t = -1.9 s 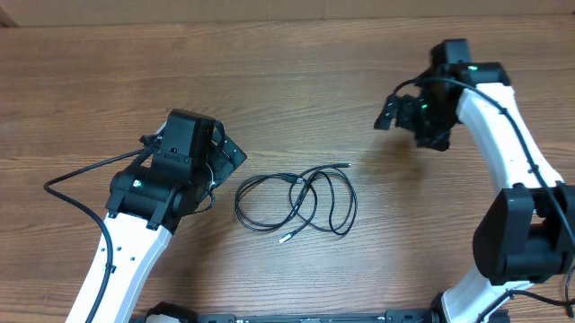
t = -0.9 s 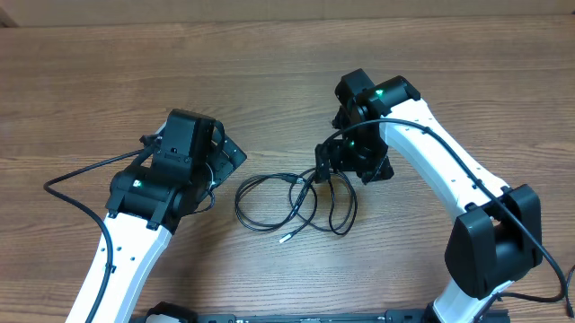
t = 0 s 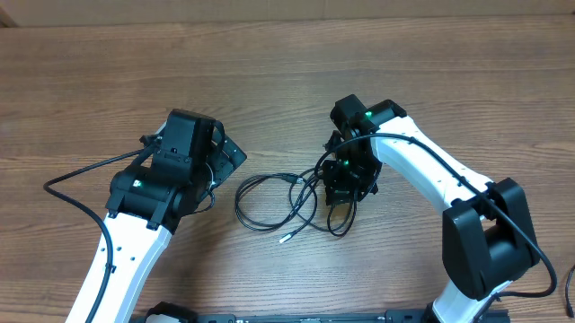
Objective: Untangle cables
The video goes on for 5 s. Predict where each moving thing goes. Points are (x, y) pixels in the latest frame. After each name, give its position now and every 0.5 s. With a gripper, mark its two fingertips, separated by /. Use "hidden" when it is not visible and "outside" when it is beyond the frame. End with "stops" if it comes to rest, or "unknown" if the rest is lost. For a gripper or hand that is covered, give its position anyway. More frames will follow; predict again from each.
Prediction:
black cable with silver plug: (297, 200) (299, 197) (311, 178) (323, 159) (334, 139) (335, 144) (335, 144) (336, 144) (339, 137) (343, 130) (346, 123)
thin black USB cable: (295, 200) (296, 200) (297, 194) (299, 188) (301, 181) (303, 184) (303, 186) (303, 188) (305, 189) (308, 190) (310, 191)
robot's left gripper: (199, 184)/(233, 149) (199, 184)/(233, 149) (199, 184)/(233, 149) (199, 184)/(233, 149) (199, 184)/(233, 149) (204, 160)/(238, 128) (270, 114)/(306, 125) (340, 119)/(358, 155) (352, 138)/(352, 138) (353, 133)/(353, 133) (331, 103)/(331, 103)
robot's right gripper: (331, 204)/(331, 204) (340, 173)/(340, 173) (375, 46)/(375, 46) outside outside outside outside outside outside outside outside/(503, 12)

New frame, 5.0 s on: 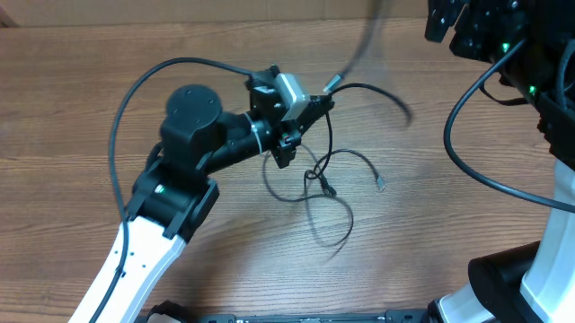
black cable with silver plug: (346, 123) (317, 170) (320, 159) (317, 148) (300, 134) (288, 123) (284, 117) (279, 110) (285, 122) (290, 133) (286, 134)
robot's left gripper: (331, 103)/(331, 103) (295, 102)/(295, 102) (295, 88)/(295, 89) (290, 71)/(290, 71) (256, 58)/(257, 58) (276, 63)/(277, 64) (292, 74)/(293, 74) (243, 37)/(243, 37) (280, 50)/(280, 50) (300, 76)/(300, 77) (298, 74)/(299, 74)
robot's right gripper: outside/(503, 12) (434, 10)/(503, 22) (390, 48)/(452, 39) (339, 102)/(371, 63) (334, 111)/(354, 61) (334, 109)/(353, 56) (329, 113)/(342, 59) (329, 119)/(341, 66) (313, 124)/(318, 66) (297, 128)/(296, 78) (290, 109)/(290, 109)

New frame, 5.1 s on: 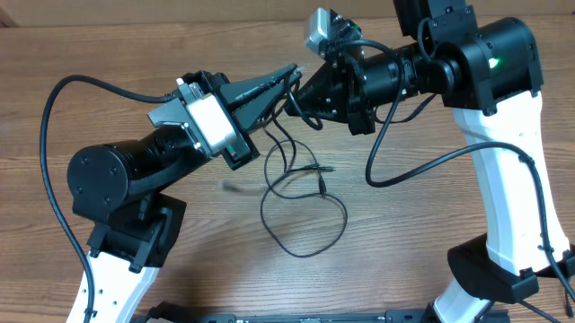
black cable with silver plug: (285, 134) (279, 135) (284, 127) (311, 110) (338, 92) (356, 67) (360, 90) (357, 108) (347, 111) (350, 94) (434, 57)
robot's left gripper: (298, 73)/(298, 74) (287, 59)/(287, 59) (282, 49)/(282, 50) (256, 17)/(312, 85) (250, 52)/(298, 96) (256, 108)/(296, 135) (258, 116)/(297, 139) (260, 117)/(298, 137) (253, 117)/(292, 137) (261, 133)/(296, 150) (267, 134)/(300, 150)
robot's right gripper: (290, 108)/(290, 107) (284, 119)/(283, 70) (280, 99)/(280, 96) (285, 84)/(285, 84) outside outside outside (377, 17)/(377, 17) (363, 15)/(363, 15) outside outside

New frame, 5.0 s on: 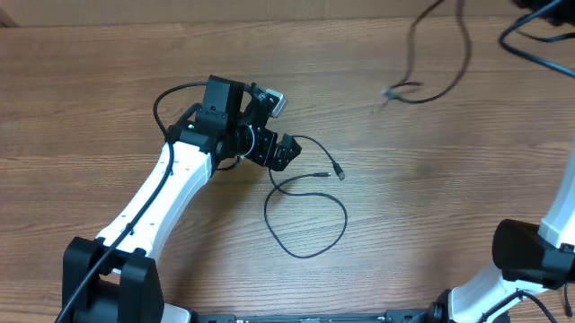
black cable with silver plug: (434, 57) (535, 72) (540, 92) (544, 113) (548, 134) (544, 126) (544, 123) (546, 126) (543, 133) stops
robot's right gripper: outside outside outside outside outside outside outside outside outside (560, 89)/outside (466, 72)/(497, 97)

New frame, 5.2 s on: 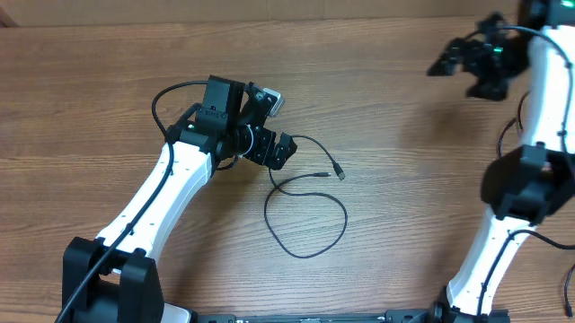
robot's left gripper: (261, 132)/(295, 148) (261, 132)/(295, 148) (261, 131)/(295, 148) (216, 123)/(256, 135) (204, 128)/(243, 139) stops
robot's right gripper: (429, 73)/(464, 91) (370, 81)/(408, 87) (341, 90)/(379, 91) (342, 95)/(380, 96) (323, 109)/(357, 99) (328, 163)/(361, 151) (321, 177)/(352, 160) (328, 173)/(362, 153) (311, 184)/(337, 157) (302, 189)/(317, 154) (303, 196)/(313, 159)

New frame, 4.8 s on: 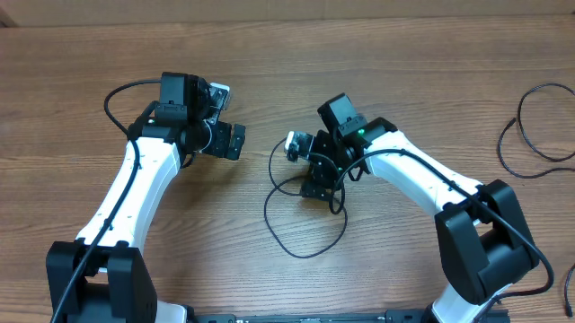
thin black USB cable: (305, 196) (305, 196) (305, 196) (305, 196) (305, 196) (305, 196) (305, 196) (305, 193) (306, 190) (305, 182) (306, 170)
robot's right gripper: (303, 193)/(313, 156) (300, 196)/(309, 159) (299, 195)/(308, 158) (299, 202)/(308, 166) (300, 203)/(308, 168) (300, 206)/(306, 168) (295, 209)/(299, 171) (287, 198)/(290, 172) (294, 182)/(296, 169) (295, 169)/(295, 168) (304, 153)/(304, 153)

